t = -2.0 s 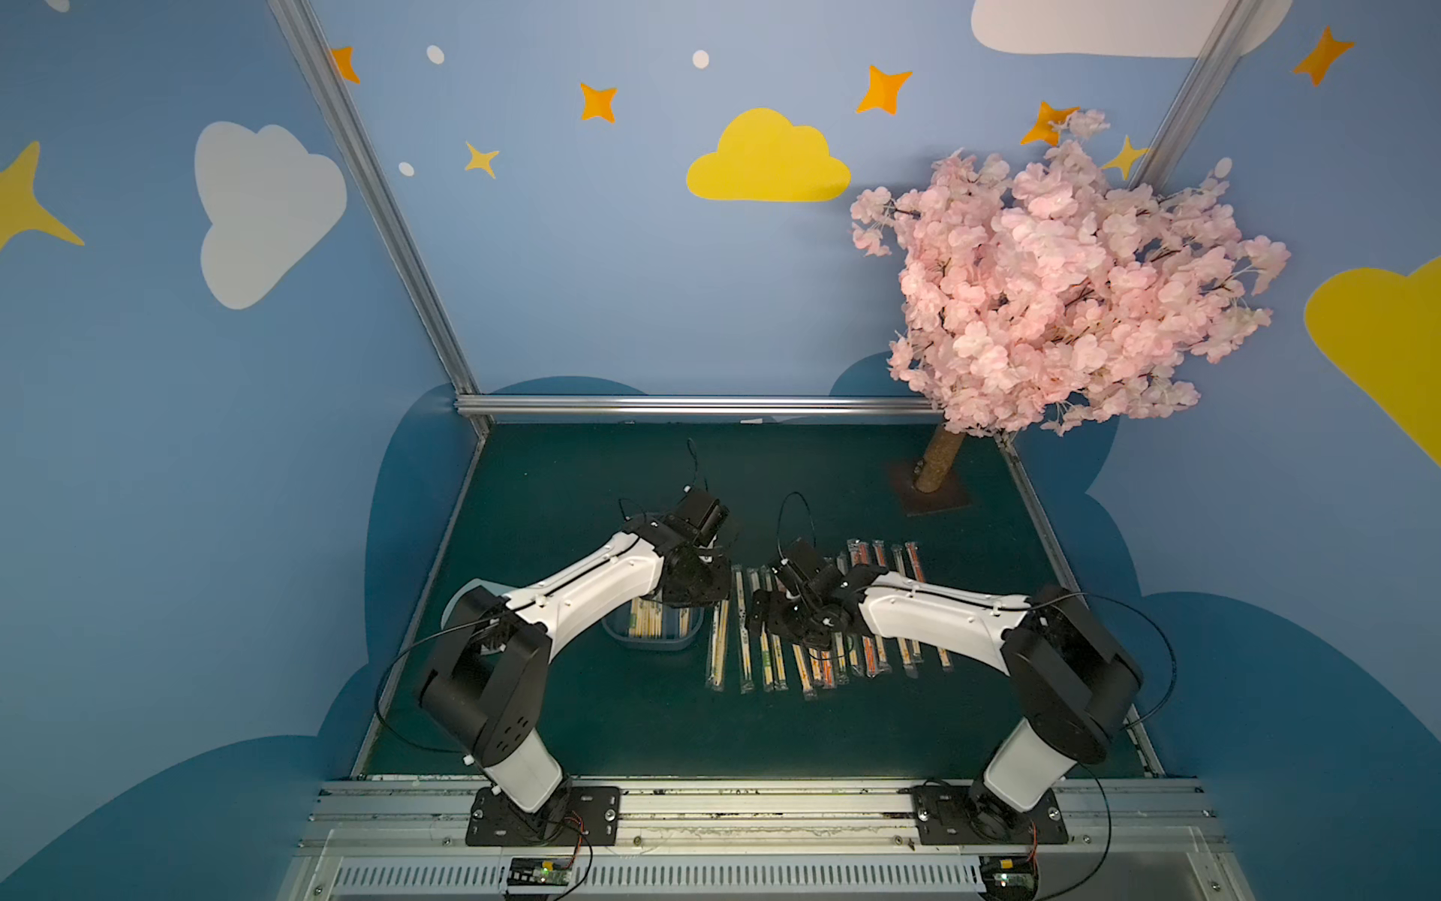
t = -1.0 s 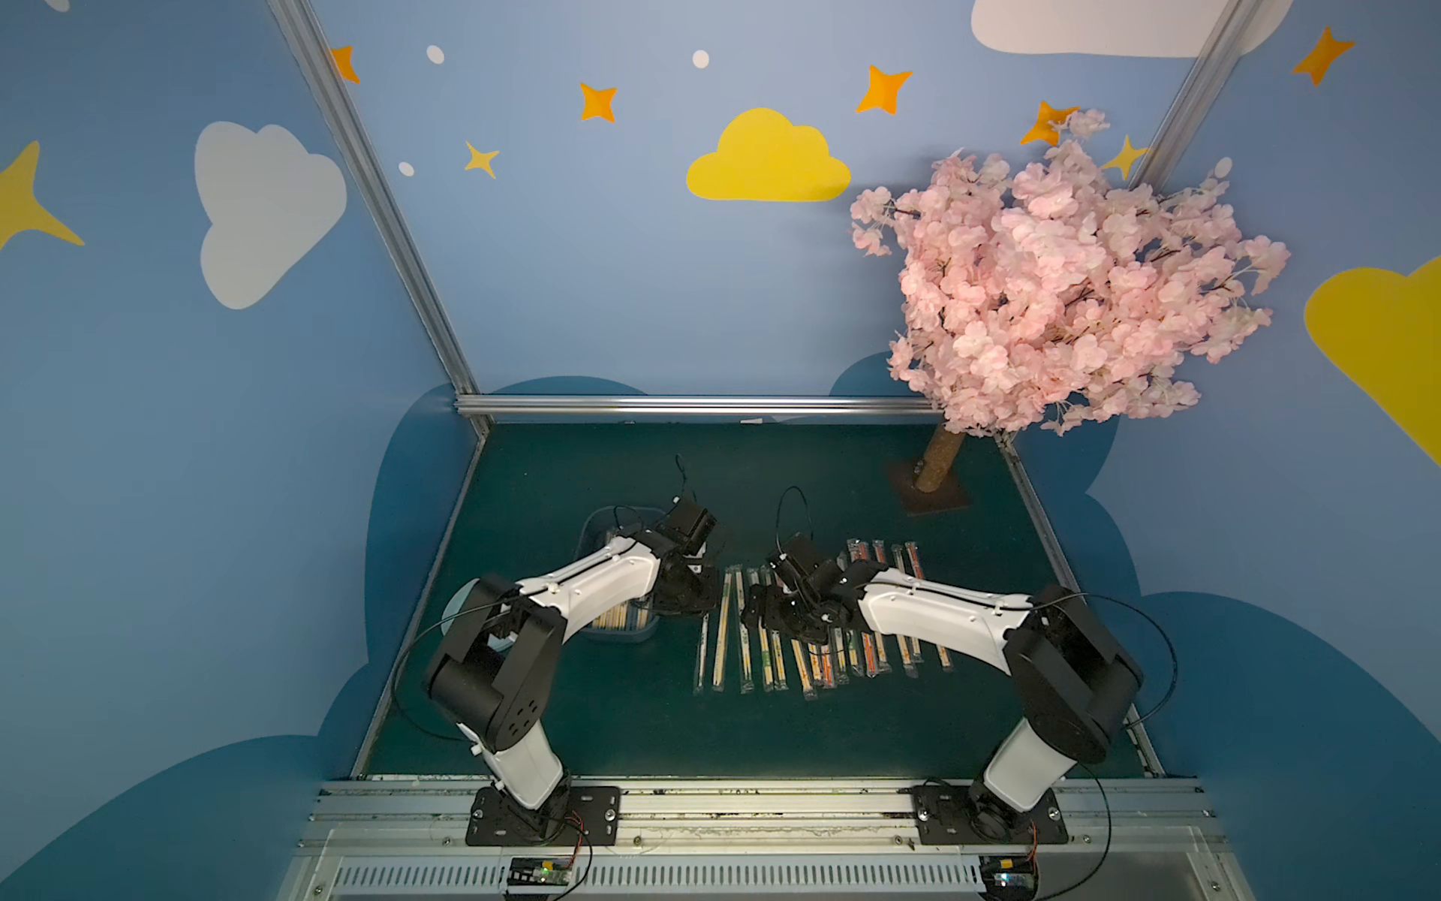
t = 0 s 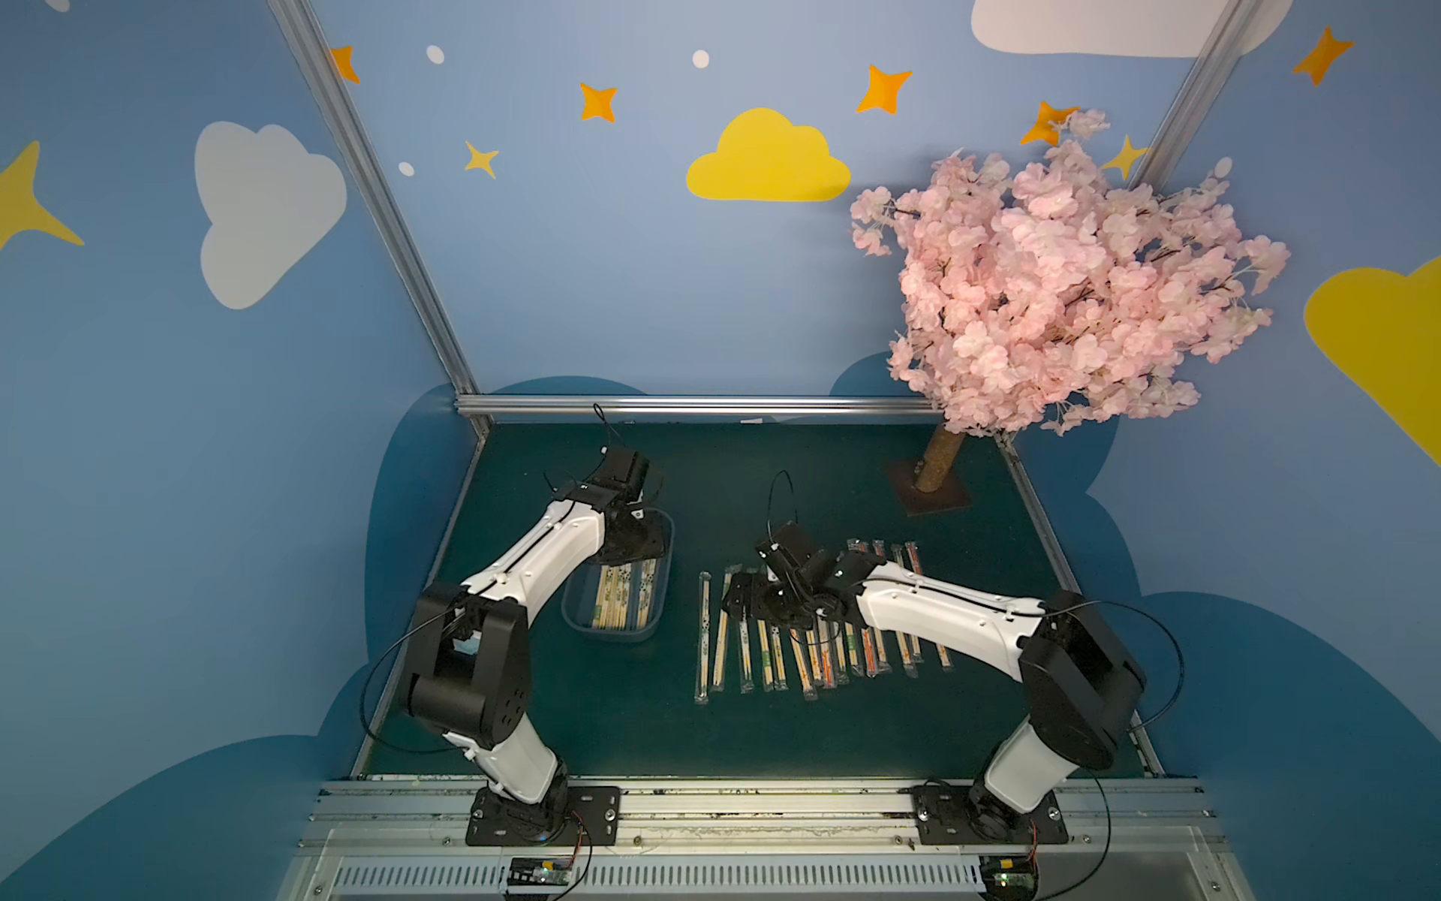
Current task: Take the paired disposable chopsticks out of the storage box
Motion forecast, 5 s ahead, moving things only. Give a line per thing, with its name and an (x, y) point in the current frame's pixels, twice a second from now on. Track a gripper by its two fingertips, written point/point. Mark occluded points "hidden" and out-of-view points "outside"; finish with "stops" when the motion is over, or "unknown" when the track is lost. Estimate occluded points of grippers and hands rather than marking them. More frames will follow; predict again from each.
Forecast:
wrapped chopstick pair: (646, 579) (646, 579) (646, 579) (648, 577) (648, 577) (644, 565) (661, 597) (679, 628) (689, 646) stops
robot's left gripper: (637, 550)/(662, 545) (639, 564)/(651, 563) (636, 567)/(646, 565) (641, 560)/(645, 560) (637, 555)/(638, 554) (643, 531)/(644, 531) (690, 594)/(692, 594) (689, 609)/(695, 609) (684, 587)/(698, 585) (630, 552)/(646, 548) (637, 556)/(653, 554)

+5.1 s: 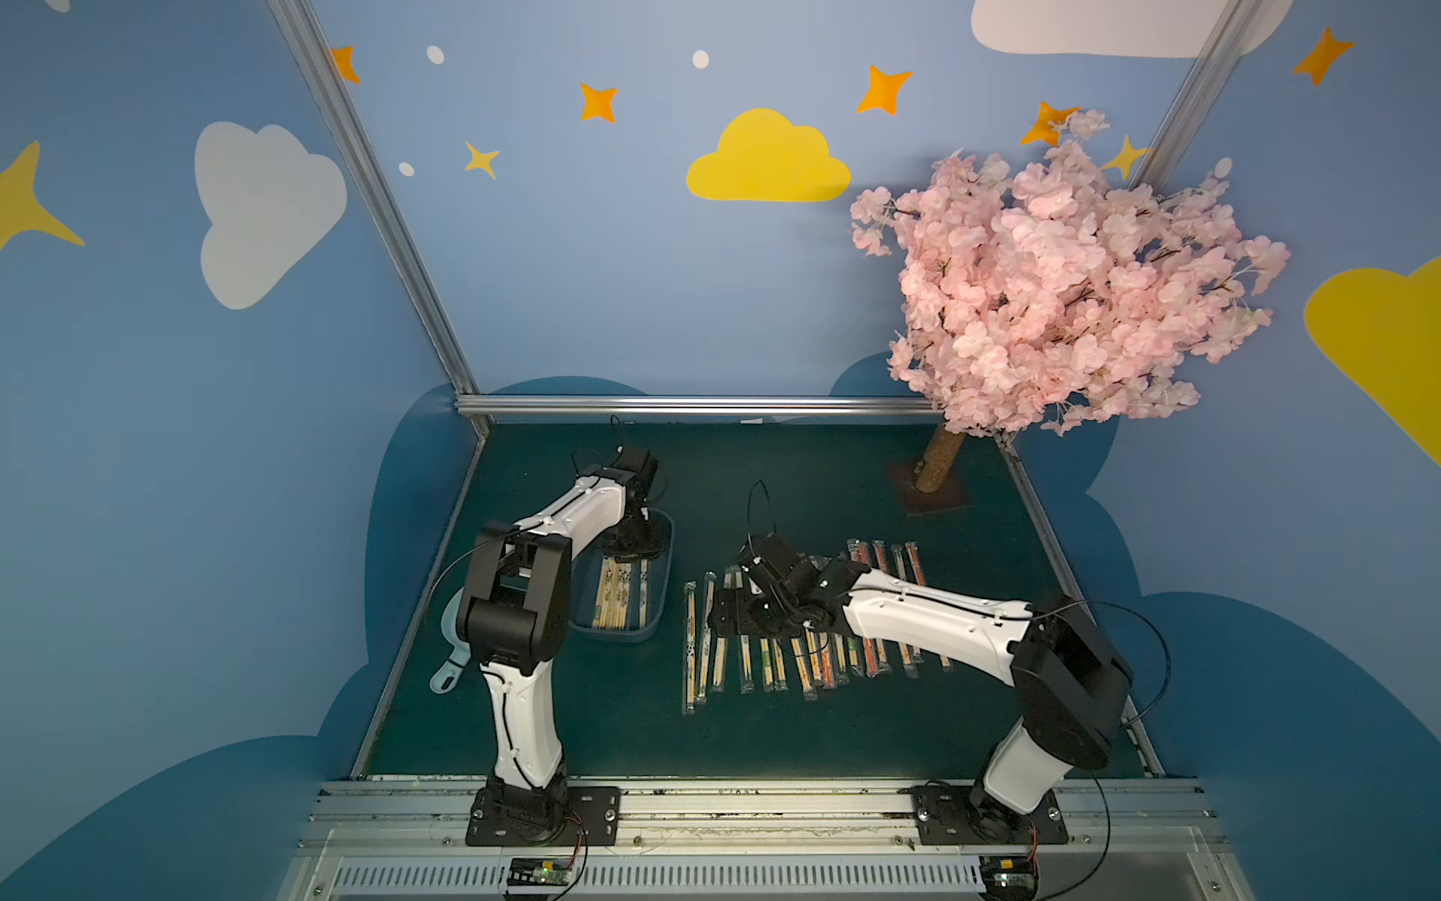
wrapped chopstick pair: (642, 579) (642, 579) (644, 577) (642, 559) (658, 597) (674, 634) (674, 647) stops
robot's left gripper: (636, 557)/(652, 555) (639, 560)/(650, 560) (646, 560)/(647, 560) (641, 526)/(642, 526) (689, 598)/(690, 598) (680, 613)/(682, 613) (668, 615)/(680, 614) (663, 572)/(682, 569) (617, 544)/(635, 542) (621, 565)/(637, 563) (617, 569)/(633, 568)
robot's right gripper: (709, 620)/(755, 621) (700, 612)/(745, 611) (690, 602)/(734, 600) (693, 608)/(737, 606) (713, 611)/(758, 612) stops

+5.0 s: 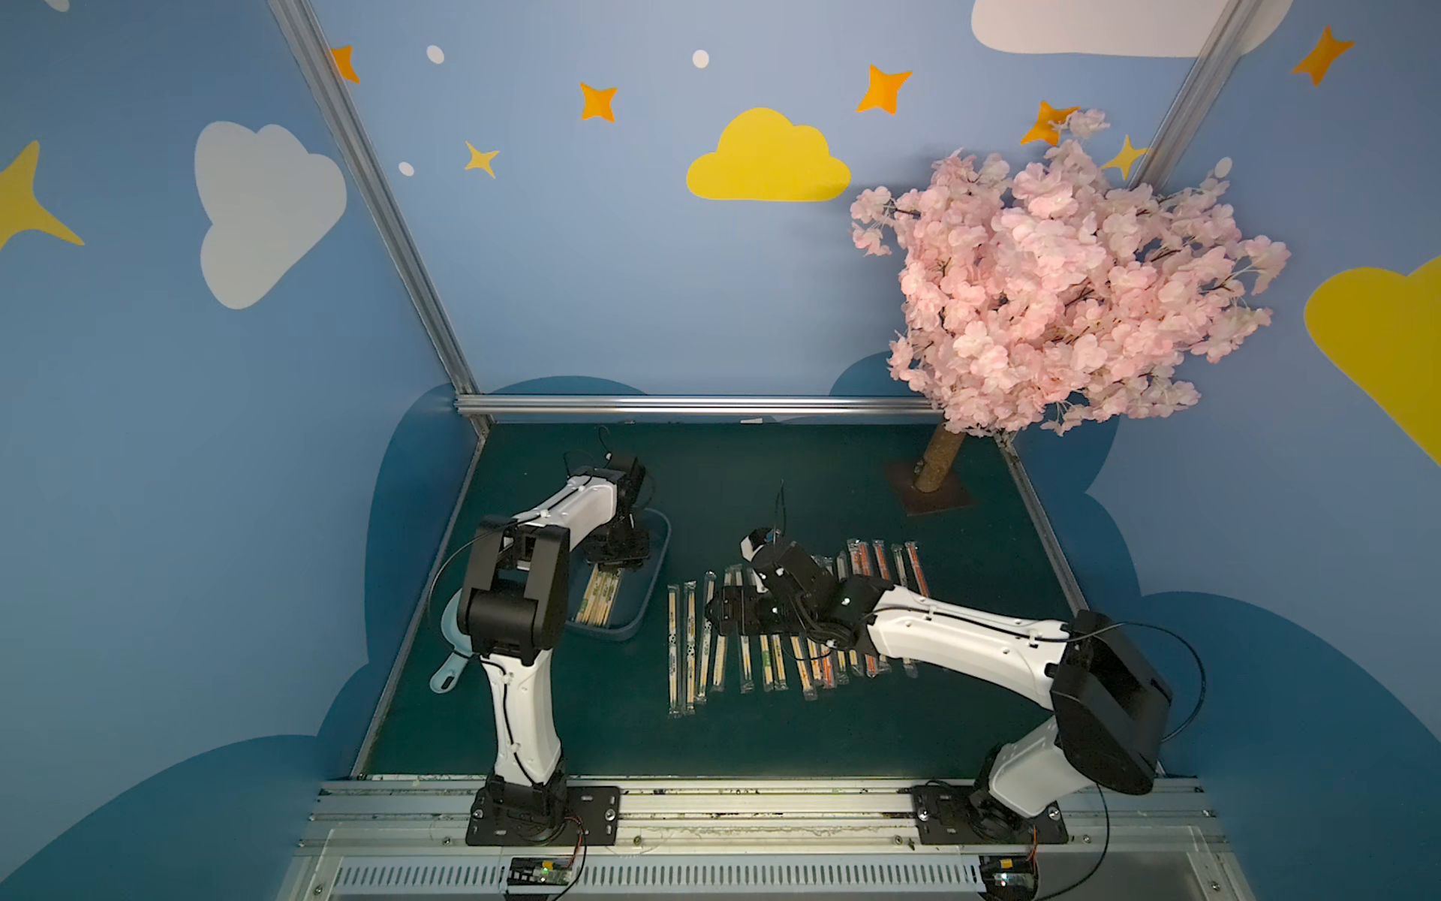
robot's left gripper: (617, 569)/(633, 568) (633, 574)/(646, 572) (627, 561)/(642, 559) (630, 558)/(642, 557) (636, 557)/(638, 556) (626, 550)/(628, 550) (622, 521)/(626, 520) (620, 555)/(630, 555) (623, 557)/(630, 556) (627, 557)/(628, 557) (620, 527)/(620, 527)

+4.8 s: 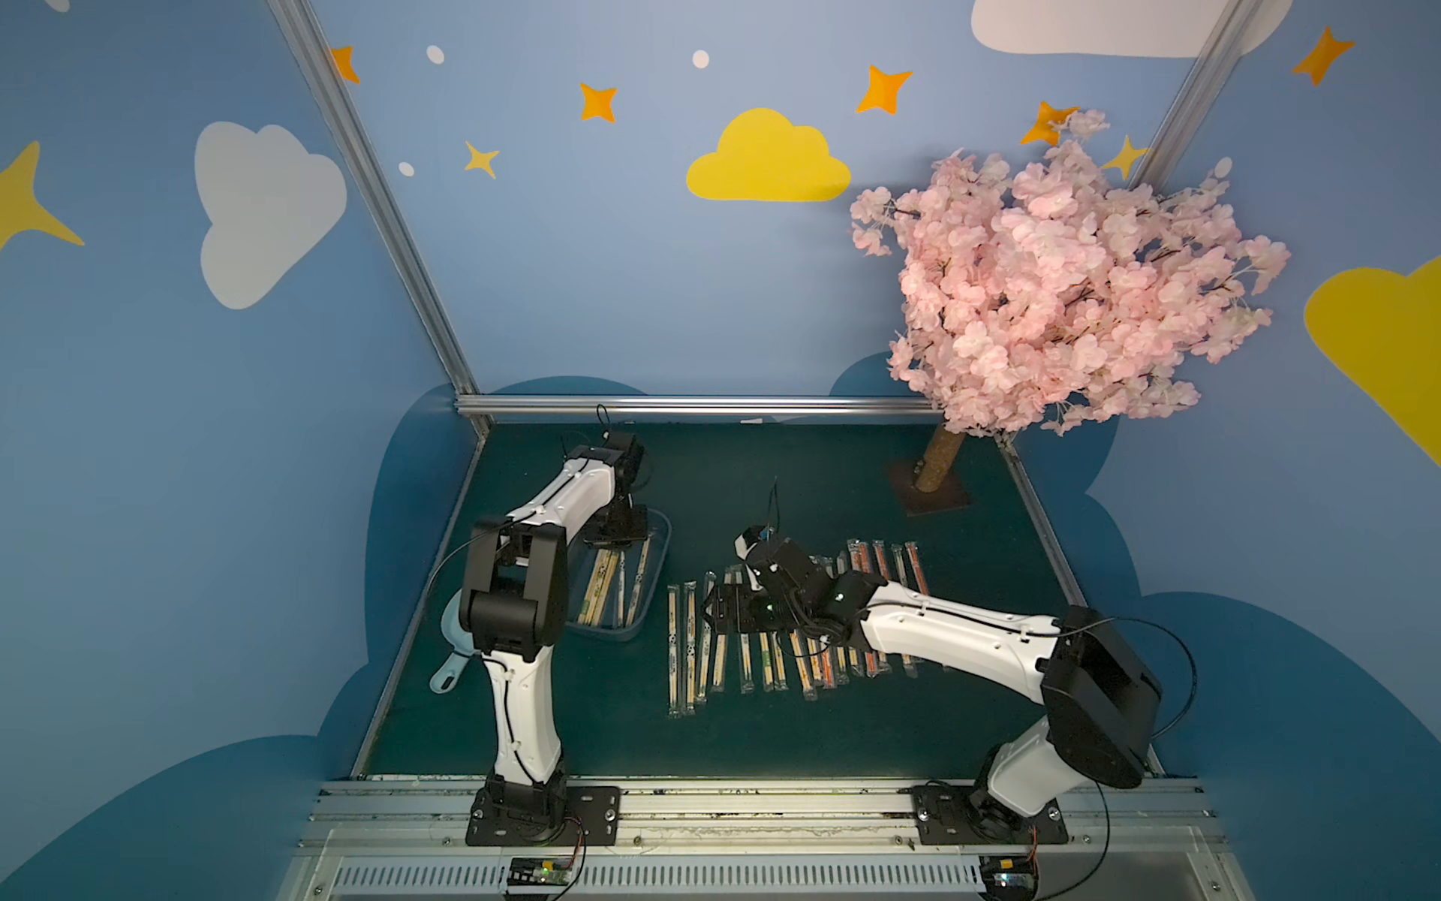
wrapped chopstick pair: (622, 570) (655, 605) (669, 630) (660, 640) stops
robot's left gripper: (621, 547)/(622, 547) (644, 542)/(645, 542) (681, 597)/(682, 597) (659, 601)/(660, 601) (651, 606)/(656, 605) (649, 591)/(665, 589) (612, 536)/(630, 533) (624, 550)/(642, 548) (627, 553)/(637, 552) (628, 551)/(630, 551) (621, 538)/(624, 538)
robot's right gripper: (701, 609)/(746, 607) (705, 608)/(750, 607) (734, 613)/(779, 617) (732, 614)/(777, 619) (731, 614)/(775, 618) (729, 612)/(773, 616) (693, 592)/(738, 593) (687, 597)/(732, 596) stops

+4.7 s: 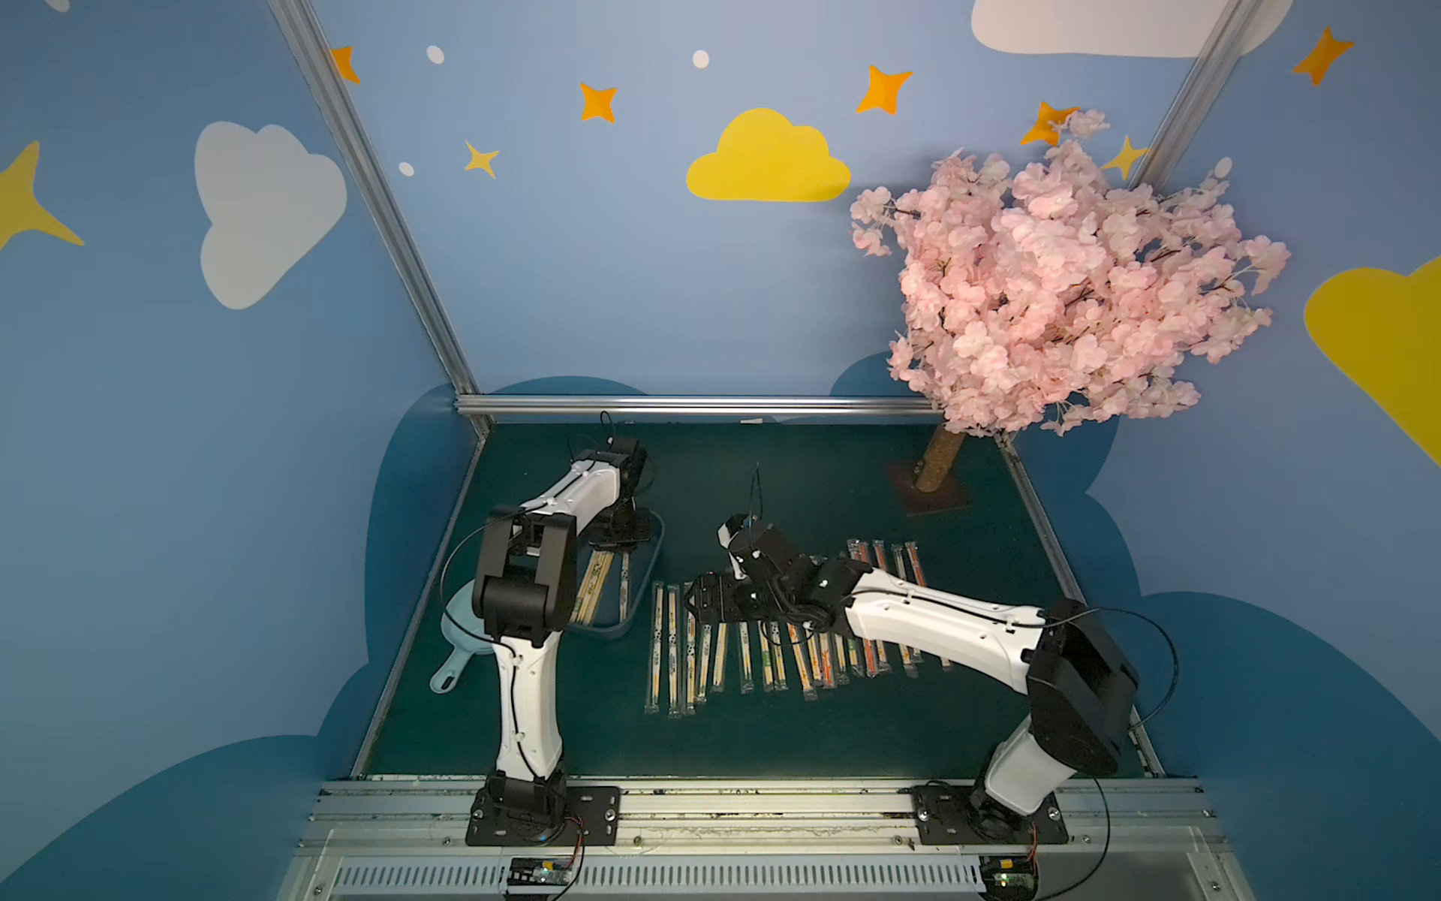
wrapped chopstick pair: (626, 570) (627, 554) (628, 538) (661, 585) (650, 629) (642, 642) (634, 633) (634, 584) (660, 604) stops
robot's left gripper: (624, 550)/(627, 550) (621, 527)/(624, 527) (626, 497)/(629, 497) (668, 549)/(670, 549) (656, 593)/(659, 593) (640, 599)/(643, 599) (636, 595)/(652, 593) (607, 539)/(623, 536) (630, 565)/(644, 562) (649, 575)/(666, 573) (662, 586)/(678, 586)

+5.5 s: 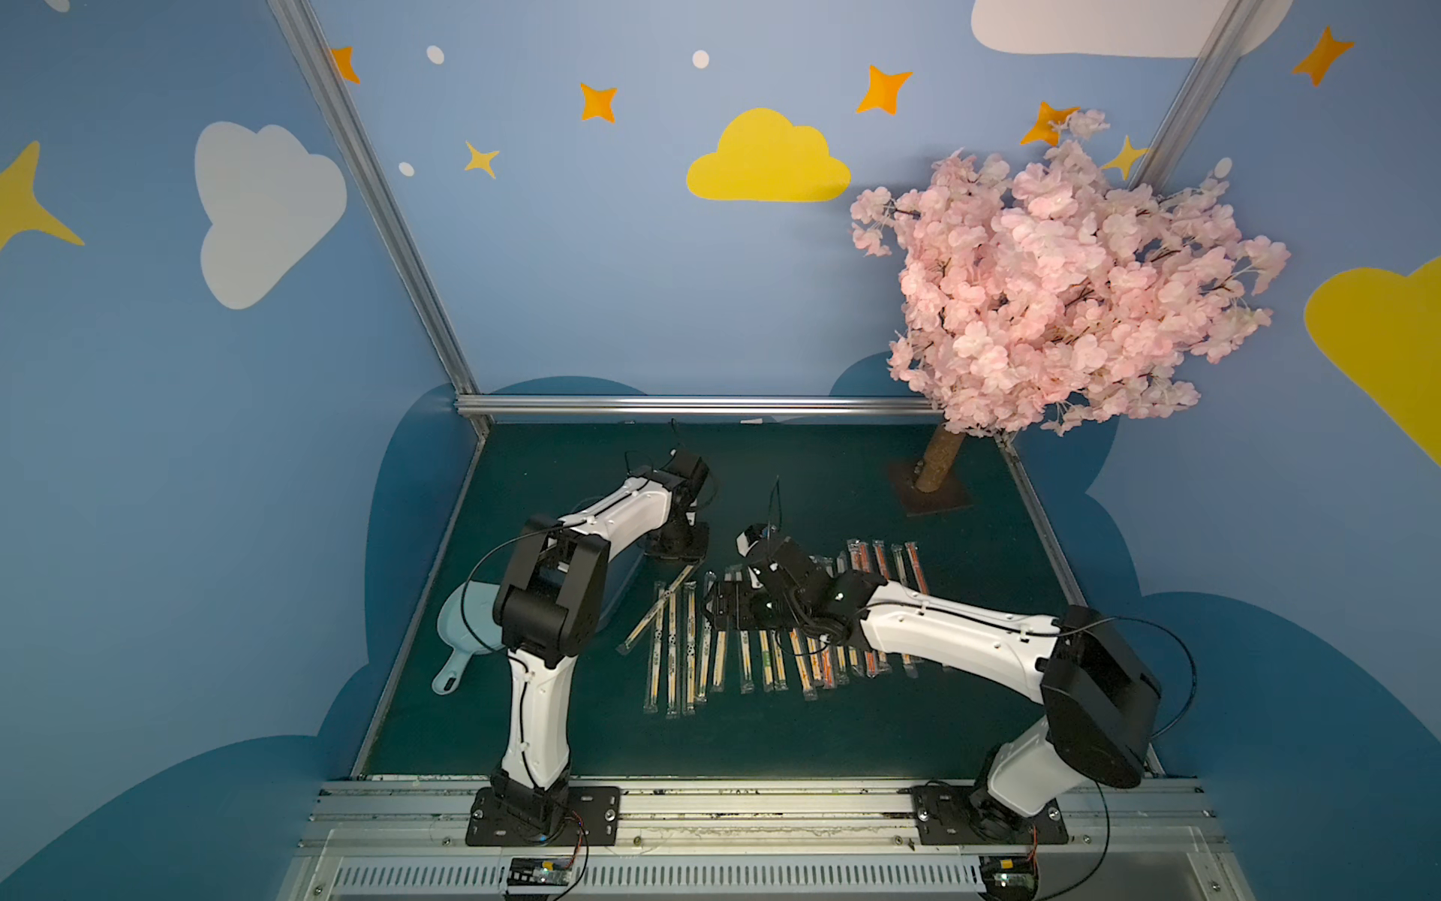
wrapped chopstick pair: (660, 604) (660, 604) (673, 615) (668, 609) (673, 628) (679, 649) stops
robot's left gripper: (679, 558)/(695, 559) (683, 563)/(698, 564) (686, 561)/(687, 561) (672, 544)/(674, 544) (679, 597)/(680, 597) (673, 588)/(692, 587) (604, 526)/(624, 523) (592, 553)/(610, 551) (588, 562)/(602, 561) (602, 563)/(605, 562) (606, 553)/(607, 552)

